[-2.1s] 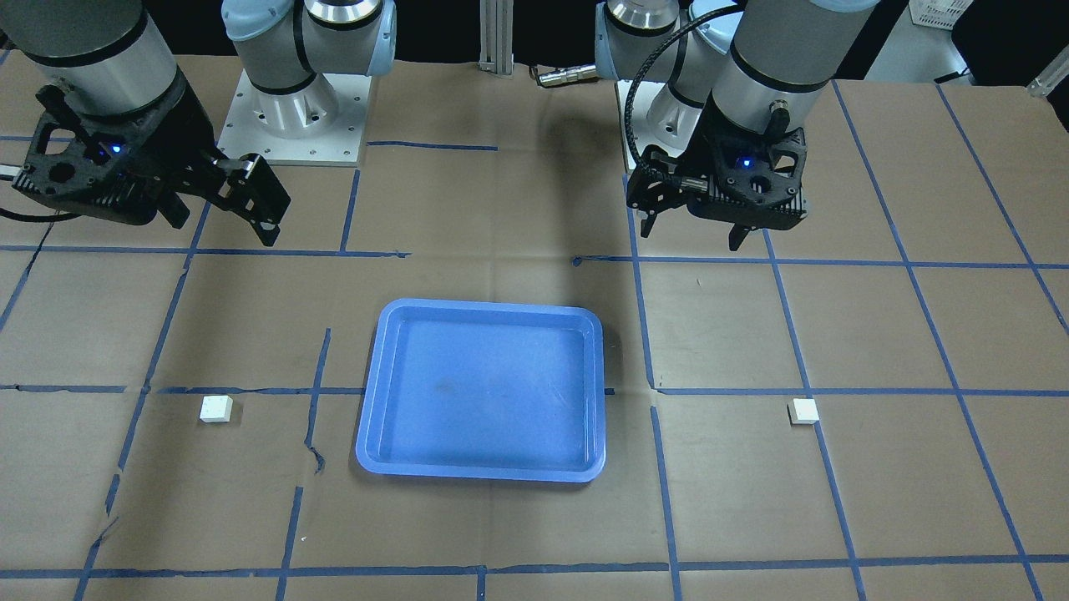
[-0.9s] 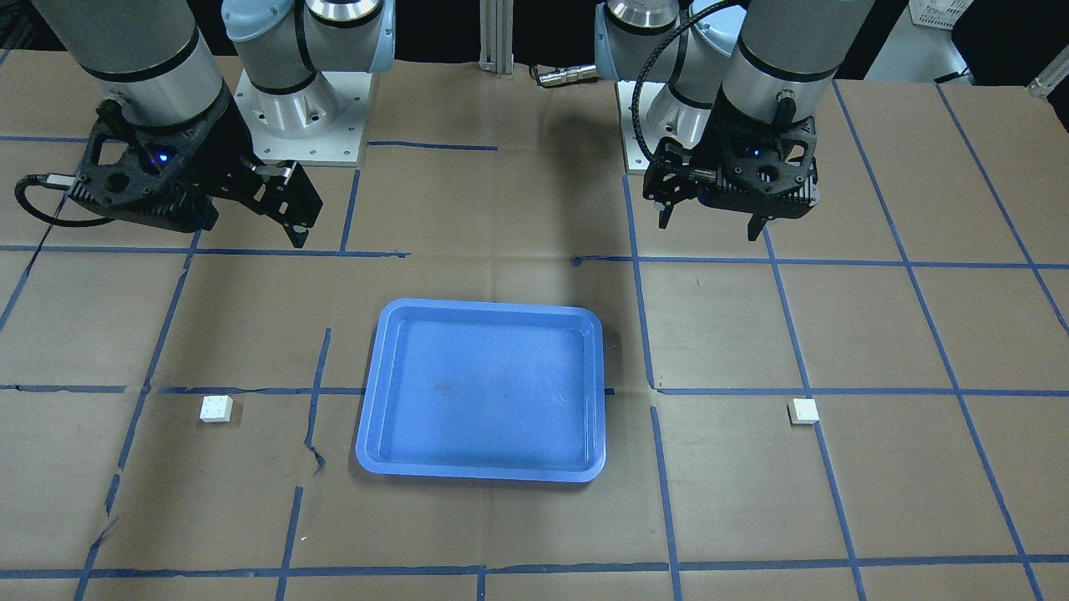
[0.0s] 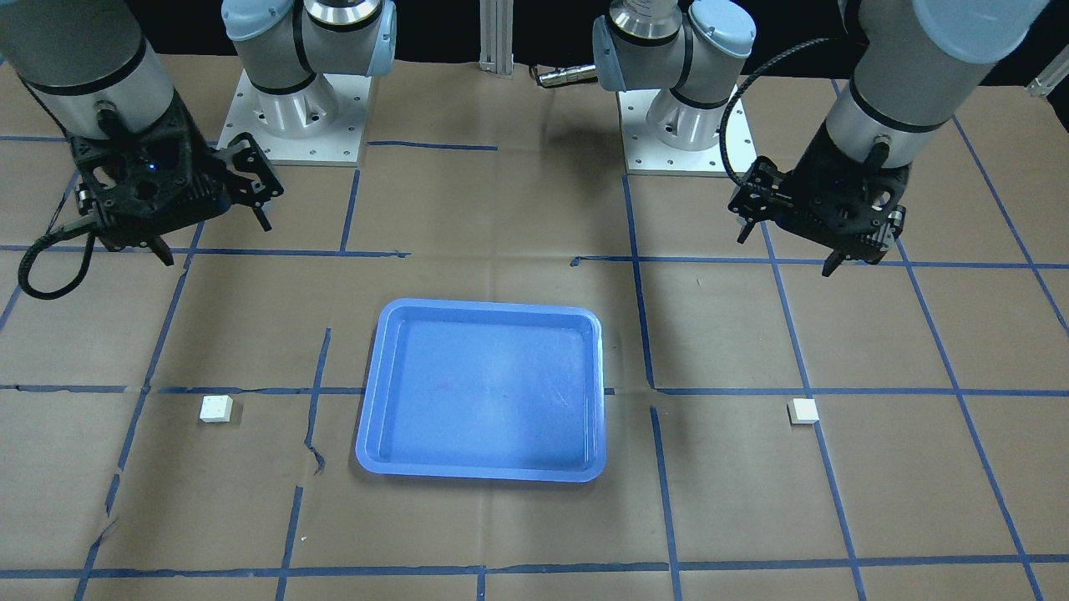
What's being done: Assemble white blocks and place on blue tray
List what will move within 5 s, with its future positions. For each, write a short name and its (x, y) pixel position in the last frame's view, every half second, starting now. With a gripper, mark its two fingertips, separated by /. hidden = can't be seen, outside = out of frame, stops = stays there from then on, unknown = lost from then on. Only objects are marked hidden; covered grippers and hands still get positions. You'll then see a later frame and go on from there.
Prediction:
white block: (803, 411) (803, 411) (803, 411) (803, 411) (803, 411) (803, 411) (803, 411) (802, 410) (790, 412) (763, 420) (737, 428)
robot's left gripper: (820, 270)/(744, 240) (847, 299)/(782, 257) (852, 346)/(802, 293) (858, 389)/(826, 329) (842, 422)/(817, 363) (828, 430)/(807, 374) (816, 430)/(797, 375) (810, 429)/(794, 381) (807, 421)/(799, 399) (814, 426)/(807, 404) (764, 441)/(758, 417)
robot's right gripper: (262, 228)/(173, 259) (147, 229)/(74, 291) (85, 249)/(46, 324) (92, 292)/(73, 366) (114, 346)/(98, 417) (164, 377)/(149, 442) (206, 385)/(192, 445) (222, 380)/(211, 439) stops

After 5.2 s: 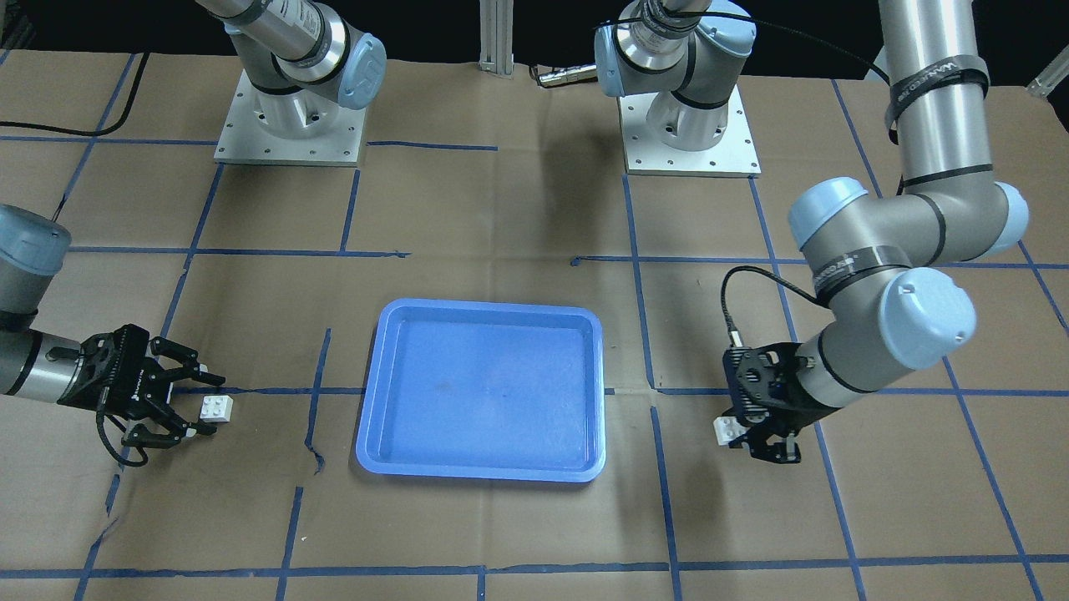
white block: (216, 409) (209, 408) (202, 408) (198, 405) (202, 395) (207, 392) (222, 390) (288, 384) (357, 379) (421, 374) (457, 370)
white block: (728, 431) (650, 417) (572, 403) (511, 391) (502, 383) stops
robot's left gripper: (734, 442)/(728, 418) (629, 430)/(626, 406) (544, 415)/(541, 392) (515, 402)/(512, 380) (505, 393)/(502, 372) (506, 394)/(503, 365) (533, 397)/(524, 341) (605, 350)/(586, 290) (658, 282)/(628, 222) (692, 252)/(641, 201) (718, 233)/(647, 206)
robot's right gripper: (223, 382)/(213, 432) (224, 392)/(217, 425) (219, 400)/(214, 422) (203, 395)/(196, 419) (210, 385)/(202, 410) (217, 383)/(209, 408) (224, 381)/(217, 406) (279, 374)/(275, 399) (364, 371)/(363, 394) (431, 366)/(429, 388) (469, 367)/(467, 388)

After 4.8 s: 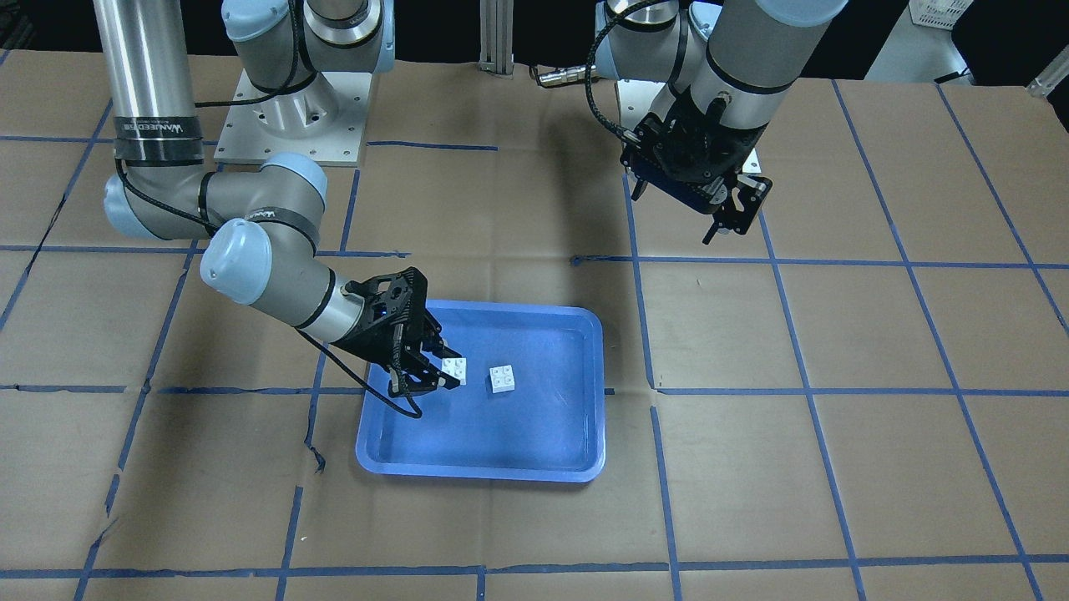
white block: (453, 369) (464, 372) (475, 376) (481, 377) stops
robot's left gripper: (704, 239)/(640, 200) (745, 229)/(667, 214) (752, 227)/(674, 216) (758, 228)/(679, 218) (759, 229)/(680, 218) (759, 229)/(680, 218) (758, 229)/(679, 218) (758, 231)/(679, 220) (760, 238)/(680, 227) stops
robot's right gripper: (458, 363)/(456, 384) (475, 371)/(473, 392) (478, 371)/(477, 392) (491, 364)/(490, 385) stops

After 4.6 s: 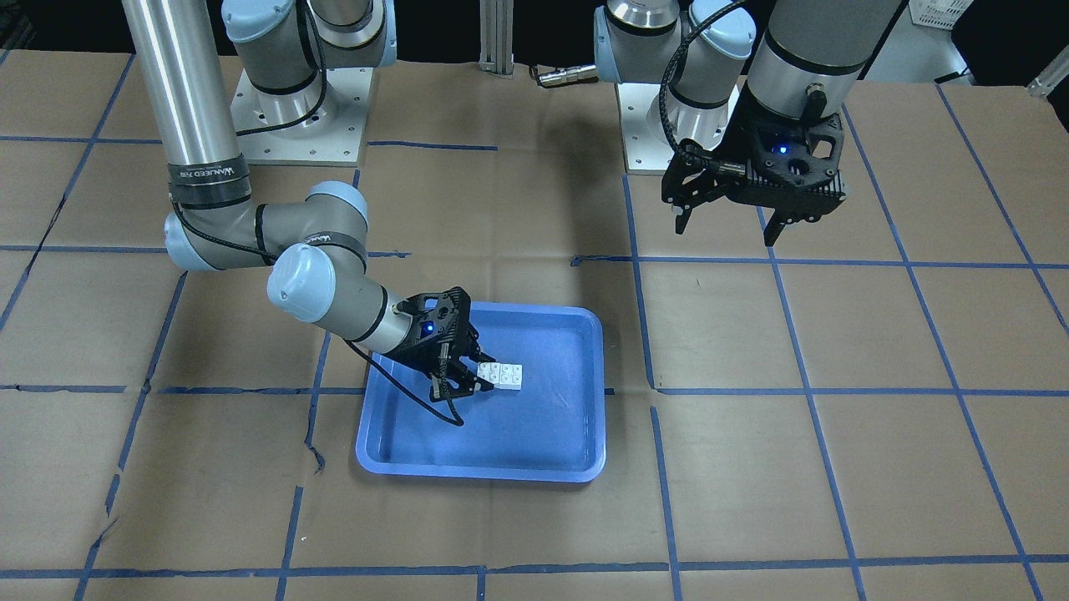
robot's right gripper: (493, 366)/(491, 387) (494, 364)/(491, 388) (490, 350)/(484, 402) (477, 362)/(464, 419) (430, 354)/(407, 413) (396, 347)/(367, 408) (340, 330)/(299, 391) (279, 316)/(208, 358) (236, 290)/(153, 302) (211, 275)/(128, 260) (273, 250)/(185, 237)

